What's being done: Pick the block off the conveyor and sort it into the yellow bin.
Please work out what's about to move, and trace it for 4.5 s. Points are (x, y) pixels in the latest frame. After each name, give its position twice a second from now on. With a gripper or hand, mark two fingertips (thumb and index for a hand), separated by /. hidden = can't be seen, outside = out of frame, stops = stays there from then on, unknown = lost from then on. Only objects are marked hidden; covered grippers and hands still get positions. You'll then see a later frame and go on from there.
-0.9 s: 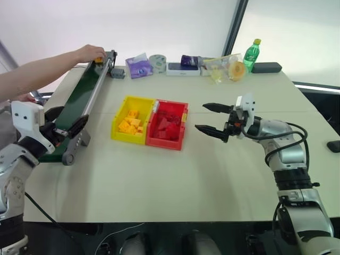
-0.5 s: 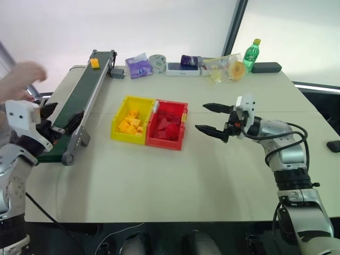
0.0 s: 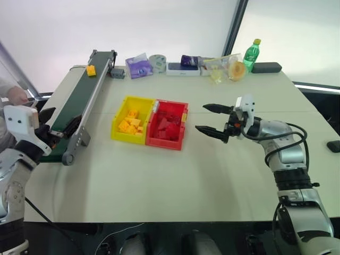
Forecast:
yellow toy block: (91, 71) (84, 79) (78, 88) (72, 99) (65, 111) (59, 122) (66, 125) (109, 106) (133, 116) (139, 116)
left gripper: (55, 108)/(81, 115) (37, 133)/(65, 135) (21, 140)/(50, 139) (23, 135)/(52, 134) (29, 128)/(58, 128) (38, 127)/(64, 126) (57, 126)/(72, 126) (101, 103)/(116, 104) (107, 100)/(128, 101) (73, 106)/(98, 109)
hand on the right: (27, 101)/(22, 104) (21, 104)/(15, 107) (20, 103)/(15, 106) (20, 103)/(14, 106) (19, 103)/(13, 106) (19, 102)/(14, 106) (21, 102)/(15, 105) (23, 100)/(18, 104) stops

